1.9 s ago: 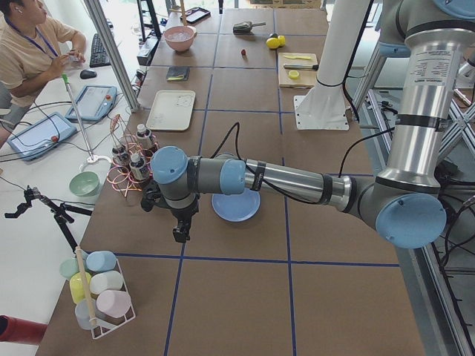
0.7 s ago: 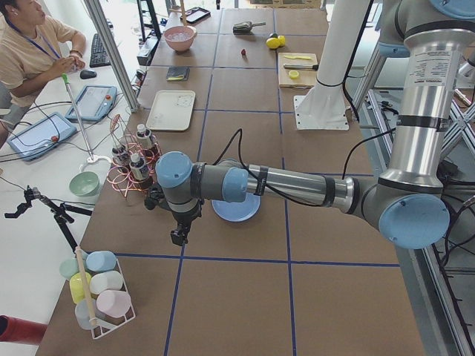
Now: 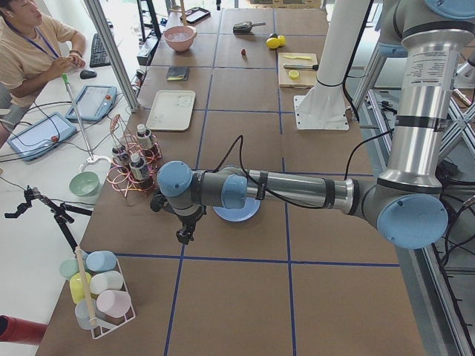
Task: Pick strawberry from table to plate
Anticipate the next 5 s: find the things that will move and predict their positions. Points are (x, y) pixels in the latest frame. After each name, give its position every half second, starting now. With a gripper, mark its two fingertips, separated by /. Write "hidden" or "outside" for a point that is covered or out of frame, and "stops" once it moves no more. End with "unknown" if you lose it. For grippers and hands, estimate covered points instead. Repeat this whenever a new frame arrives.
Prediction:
blue plate: (236, 203) (236, 203) (236, 203) (236, 203) (236, 198) (237, 189) (235, 148) (237, 127) (241, 115) (244, 110) (245, 108)
robot's left gripper: (199, 230)/(211, 208) (212, 224)/(224, 204) (216, 226)/(228, 207) (220, 227)/(231, 209) (224, 225)/(232, 214) (226, 207)/(227, 206) (223, 166)/(223, 165) (235, 134)/(235, 133) (239, 125)/(239, 124) (241, 123)/(241, 122) (243, 120)/(243, 118)
robot's right gripper: (218, 12)/(217, 7) (220, 14)/(219, 9) (223, 15)/(222, 10) (224, 15)/(223, 11) (224, 16)/(223, 11) (224, 17)/(223, 13) (225, 17)/(223, 13) stops

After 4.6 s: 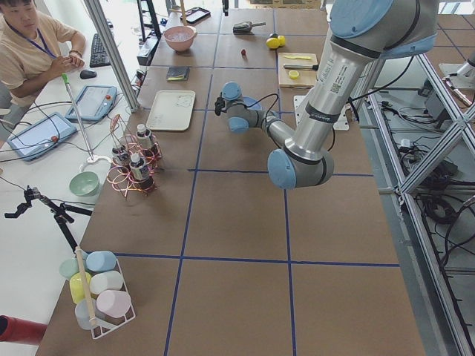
red strawberry: (243, 53) (243, 53) (243, 53) (243, 53) (243, 53) (243, 53) (242, 57) (240, 64) (239, 74) (242, 93) (244, 103)
robot's left gripper: (241, 122)/(242, 121) (242, 120)/(243, 117) (239, 123)/(242, 111) (238, 123)/(240, 108) (238, 123)/(240, 108) (237, 123)/(239, 108) (227, 122)/(229, 106) (214, 136)/(219, 119) (206, 176)/(218, 161) (203, 191)/(217, 176) (204, 191)/(218, 176)
robot's right gripper: (226, 18)/(224, 14) (227, 21)/(226, 17) (232, 34)/(231, 30) (239, 53)/(239, 47) (241, 57)/(241, 50) (242, 57)/(242, 53) (242, 57)/(242, 54) (236, 63)/(237, 62) (238, 84)/(240, 82) (242, 102)/(244, 100) (241, 111)/(244, 109)

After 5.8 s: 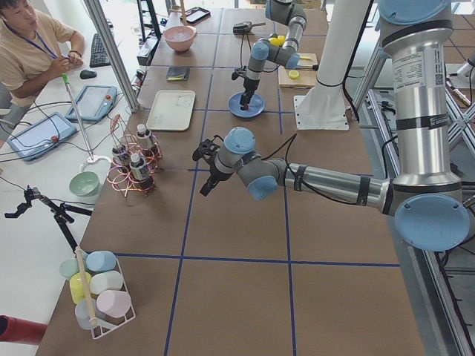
robot's left gripper: (204, 193)/(218, 177) (203, 193)/(217, 177) (203, 194)/(217, 178) (199, 205)/(213, 188) (200, 221)/(213, 201) (207, 224)/(219, 202) (208, 224)/(221, 203) (208, 224)/(221, 203) (211, 225)/(224, 204) (209, 223)/(223, 202) (209, 219)/(222, 198)
robot's right gripper: (241, 111)/(246, 106) (240, 88)/(246, 82) (235, 52)/(238, 47) (232, 27)/(232, 21) (232, 19)/(231, 14) stops

